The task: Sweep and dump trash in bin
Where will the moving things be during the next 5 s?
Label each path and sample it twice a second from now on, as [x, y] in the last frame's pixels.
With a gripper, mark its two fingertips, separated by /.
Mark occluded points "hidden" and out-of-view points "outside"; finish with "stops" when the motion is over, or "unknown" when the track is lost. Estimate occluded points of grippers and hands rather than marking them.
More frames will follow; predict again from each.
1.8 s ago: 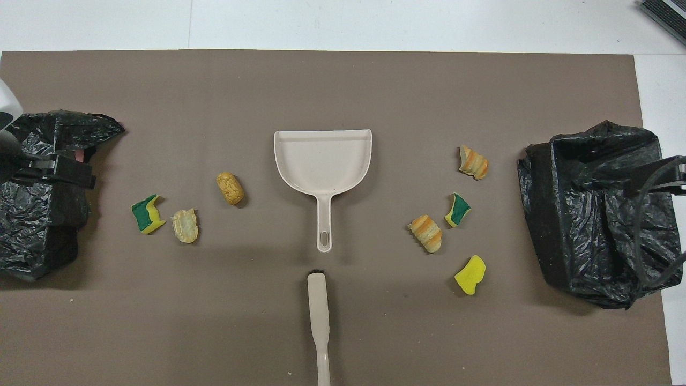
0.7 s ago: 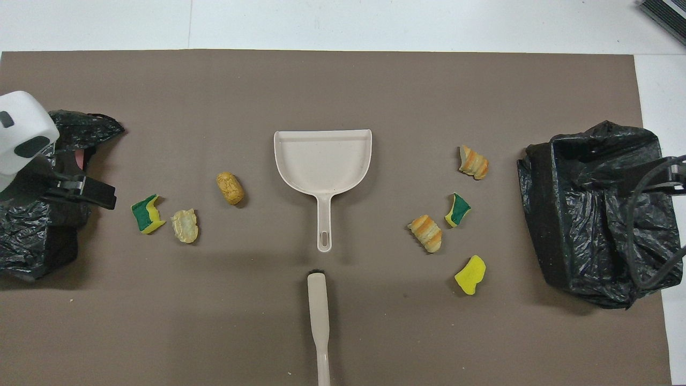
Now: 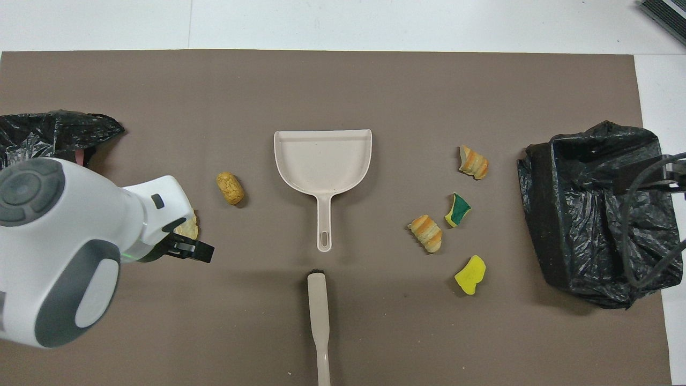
beige dustpan: [324, 172] [324, 172] [324, 172] [324, 172] [324, 172] [323, 172] [323, 159] [321, 150] [318, 166] [325, 176] [332, 184]
beige hand brush: [319, 328] [319, 328] [319, 328] [319, 328] hidden hidden [281, 313] [257, 296] [204, 261] [157, 245] [111, 232]
robot's left gripper: [201, 252]/[156, 241] [257, 290]/[212, 280] [308, 330]/[265, 323] [335, 364]/[293, 360] [335, 370]/[307, 369] [320, 358]/[309, 359] [307, 347]/[295, 348] [272, 335]/[260, 337] [218, 291]/[206, 294] [145, 259]/[133, 263] [116, 260]/[104, 263]
robot's right gripper: [685, 192]/[618, 187] [622, 175]/[559, 171] [499, 166]/[445, 163] [399, 184]/[352, 183] [349, 209]/[307, 209] [338, 225]/[312, 226] [333, 223]/[319, 223] [368, 188]/[355, 195] [386, 183]/[381, 196] [404, 171]/[405, 185] [396, 165]/[397, 178]

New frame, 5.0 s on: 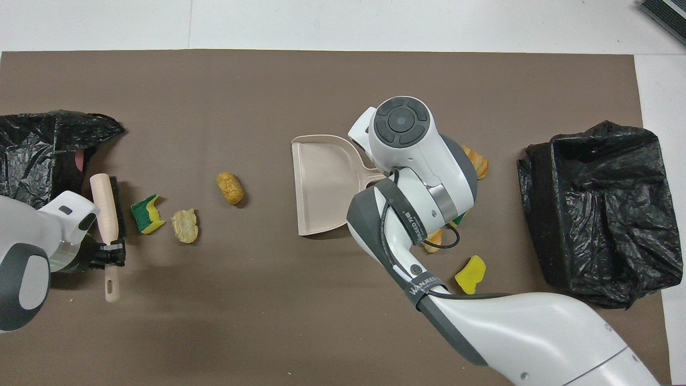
beige dustpan: [332, 184] [331, 184] [330, 183] [332, 180] [333, 178] [333, 177] [331, 179] [331, 179] [332, 178] [336, 174] [339, 170]
beige hand brush: [107, 231] [162, 232] [216, 230] [272, 218] [297, 215] [281, 236] [279, 283] [293, 255] [300, 233] [267, 212] [250, 198]
green and yellow sponge piece: [147, 214] [188, 212] [234, 207] [292, 197] [319, 193] [319, 192] [318, 194] [318, 194] [324, 192] [327, 188] [330, 184]
pale bread piece: [184, 225] [211, 228] [243, 231] [277, 235] hidden [281, 228] [281, 228] [292, 217] [312, 201] [301, 203] [296, 205]
brown nugget: [229, 188] [231, 186] [238, 179] [264, 159] [277, 154] [277, 156] [275, 158] [274, 158] [274, 158] [274, 158] [286, 154]
robot's left gripper: [118, 260]/[106, 263] [169, 256]/[158, 260] [235, 254]/[225, 259] [290, 240]/[280, 244] [328, 234]/[317, 238] [296, 252]/[287, 259] [298, 292]/[290, 301] [316, 275]/[307, 282] [320, 256]/[310, 260] [270, 229]/[259, 234] [255, 223]/[245, 225]

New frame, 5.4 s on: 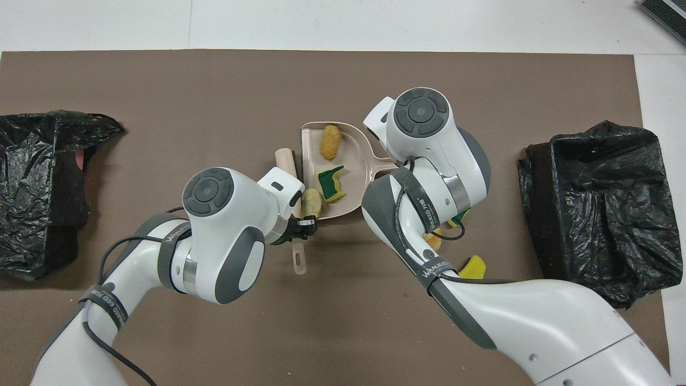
beige dustpan: [341, 169] [343, 168] [360, 151] [415, 141] [524, 160] [605, 191] [646, 211] [648, 214] [653, 211] [618, 192] [541, 148]
beige hand brush: [292, 207] [323, 211] [279, 199] [272, 227] [299, 289] [306, 308] [309, 313] stops
green and yellow sponge piece: [331, 183] [344, 177] [358, 159] [410, 151] [516, 169] [603, 198] [639, 216] [614, 218] [594, 220] hidden [579, 222]
pale bread piece: [311, 204] [341, 199] [348, 183] [398, 176] [504, 199] [594, 230] [630, 250] [598, 250] [578, 247] stops
brown nugget: [330, 142] [354, 151] [370, 135] [425, 124] [531, 139] [615, 168] [641, 188] [597, 197] [576, 204] hidden [576, 204]
robot's left gripper: [301, 233]/[291, 235] [337, 238]/[327, 240] [285, 217]/[275, 221] [283, 249]/[272, 252] [310, 316]/[298, 318] [323, 338]/[305, 342] [312, 279]/[272, 290] [268, 211]/[226, 220] [200, 173]/[155, 177] [127, 169]/[78, 170] [75, 181]/[18, 180]
robot's right gripper: [405, 156]/[405, 169] [408, 155]/[409, 167] [418, 142]/[419, 155] [484, 132]/[483, 146] [611, 144]/[613, 160] outside outside outside outside outside [634, 194]/[621, 209]

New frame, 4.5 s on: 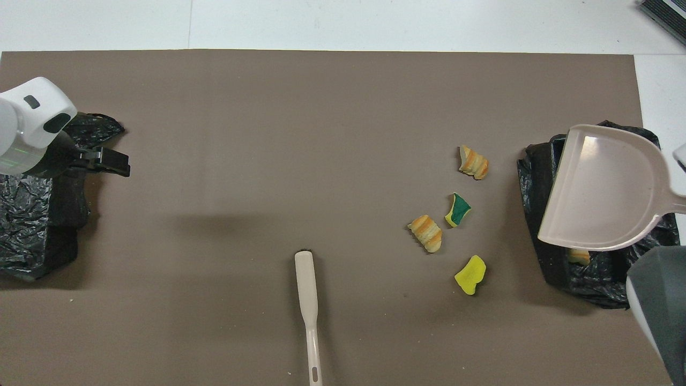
beige dustpan: [612, 191] [535, 145] [450, 110] [371, 91] [321, 116] [310, 133] [308, 140] stops
robot's left gripper: [124, 170]/[75, 171] [71, 183]/[14, 181] [62, 189]/[3, 187] [62, 189]/[3, 187] [70, 197]/[11, 193] [73, 204]/[15, 201] [83, 206]/[25, 201] [116, 195]/[60, 188] [202, 166]/[152, 161] [282, 165]/[238, 163] [318, 177]/[278, 179]
robot's right gripper: outside [626, 192]/[613, 207] [503, 158]/[487, 166] [385, 154]/[369, 156] [323, 174]/[310, 175] [312, 188]/[298, 188] [315, 191]/[293, 190] [325, 222]/[280, 222] [329, 312]/[284, 318] [331, 348]/[291, 356] [322, 354]/[307, 356]

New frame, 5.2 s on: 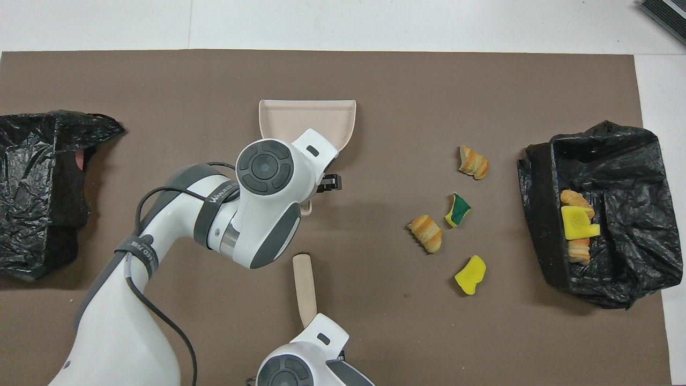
beige dustpan: [308, 140] [308, 139] [290, 131] [264, 125] [237, 128] [236, 144] [274, 178] [316, 208] [330, 221] [331, 219] [332, 215]
beige hand brush: [309, 317] [346, 324] [422, 319] [476, 321] [481, 311] [467, 279] [453, 248] [437, 250] [392, 261] [380, 246] [434, 202]
yellow sponge piece: [469, 274] [469, 274] [469, 274] [469, 274] [467, 272] [454, 248] [434, 224] [413, 227] [361, 243] [347, 239] [350, 223]
striped croissant piece: [426, 233] [426, 233] [426, 233] [426, 233] [426, 233] [424, 232] [409, 225] [388, 228] [334, 245] [325, 236] [322, 228]
small green sponge piece: [458, 209] [458, 209] [458, 209] [458, 209] [458, 209] [456, 208] [437, 202] [416, 204] [361, 217] [340, 209] [337, 198]
robot's left gripper: [326, 184]/[288, 187] [319, 187]/[302, 188] [295, 176]/[282, 176] [243, 179]/[230, 174] [196, 179]/[184, 171] [172, 184]/[165, 172] [210, 200]/[207, 187] [252, 224]/[250, 212] [271, 240]/[268, 227] [272, 238]/[269, 225] [268, 234]/[265, 221]
robot's right gripper: [320, 357]/[308, 359] [352, 369]/[340, 369] [424, 365]/[411, 360] [471, 364]/[459, 357] [472, 355]/[461, 349] [456, 316]/[445, 311] [454, 287]/[442, 285] [444, 290]/[433, 289] [396, 309]/[385, 309] [380, 290]/[368, 291] [438, 244]/[426, 245]

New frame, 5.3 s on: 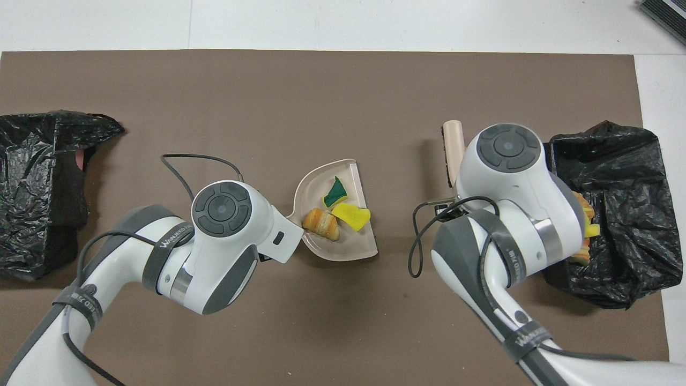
beige dustpan: [332, 212] [333, 209] [335, 211] [338, 216] [330, 211] [300, 192] [257, 165] [179, 159] [96, 179] [14, 190] [1, 188]
beige hand brush: [461, 180] [507, 169] [459, 186] [395, 217] [379, 235] [371, 258] [352, 293] [328, 327] stops
yellow sponge piece: [352, 216] [353, 212] [356, 212] [358, 230] [352, 237] [324, 221] [282, 196] [204, 193] [117, 215] [24, 228] [1, 234]
striped croissant piece: [320, 224] [324, 221] [328, 225] [330, 234] [322, 233] [292, 215] [248, 190] [170, 185] [86, 202] hidden hidden
small green sponge piece: [336, 193] [336, 190] [337, 193] [328, 203] [314, 202] [286, 183] [243, 157] [169, 147] [88, 163] [6, 167] hidden
curved striped croissant piece: hidden [473, 162] [436, 164] [368, 199] [344, 211] [319, 193] [277, 167] [203, 162] [121, 182] [29, 192] [4, 196]
robot's left gripper: [268, 234]/[265, 221] [271, 235]/[267, 222] [276, 242]/[271, 229] [277, 247]/[273, 234] [274, 242]/[270, 229] [248, 219]/[244, 206] [189, 189]/[186, 176] [98, 179]/[97, 164] [4, 192]/[5, 177] outside outside
robot's right gripper: [472, 219]/[460, 220] [523, 204]/[511, 206] [475, 218]/[464, 221] [402, 256]/[391, 260] [407, 273]/[396, 278] [405, 283]/[393, 286] [366, 342]/[353, 344] [336, 371]/[324, 373] [340, 375]/[328, 375] [350, 362]/[318, 362] [372, 287]/[330, 277]

